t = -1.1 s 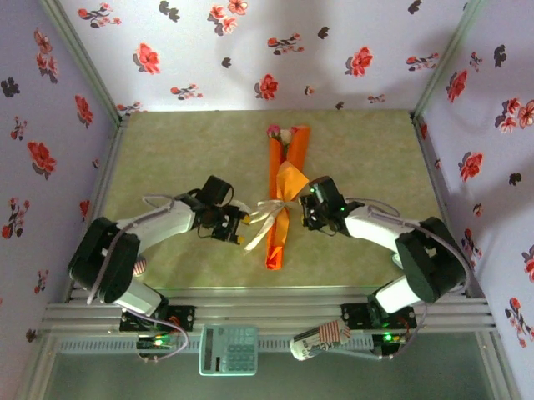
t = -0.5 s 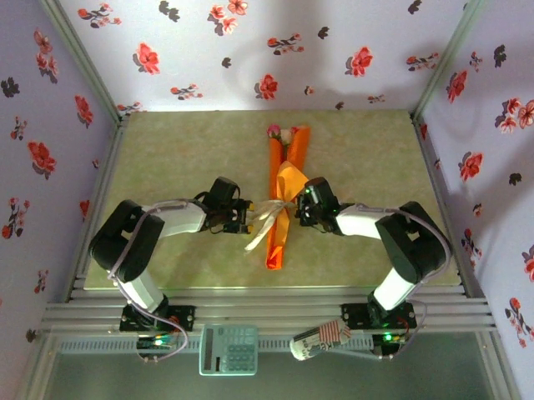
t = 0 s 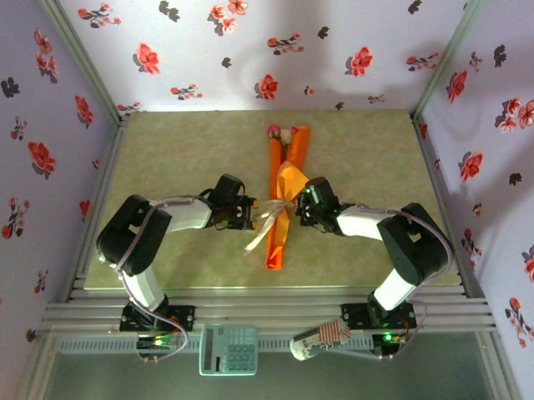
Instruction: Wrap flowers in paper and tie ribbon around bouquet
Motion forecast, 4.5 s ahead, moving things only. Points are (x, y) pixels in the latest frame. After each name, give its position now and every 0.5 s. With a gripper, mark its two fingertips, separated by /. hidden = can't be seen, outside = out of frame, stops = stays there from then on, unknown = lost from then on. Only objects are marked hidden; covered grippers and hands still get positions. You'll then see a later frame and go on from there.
robot's left gripper: (256, 221)/(256, 208) (257, 212)/(257, 212) (254, 207)/(254, 207) (254, 206)/(254, 206) (255, 206)/(255, 206) (250, 217)/(251, 190) (191, 177)/(210, 153) (134, 212)/(165, 204) (135, 192)/(164, 185) (137, 188)/(166, 181)
robot's right gripper: (298, 203)/(298, 205) (299, 205)/(299, 206) (304, 205)/(304, 206) (306, 206)/(306, 206) (308, 204)/(308, 205) (319, 186)/(325, 204) (365, 166)/(392, 184) (360, 205)/(390, 210) (362, 186)/(391, 190) (357, 184)/(384, 188)

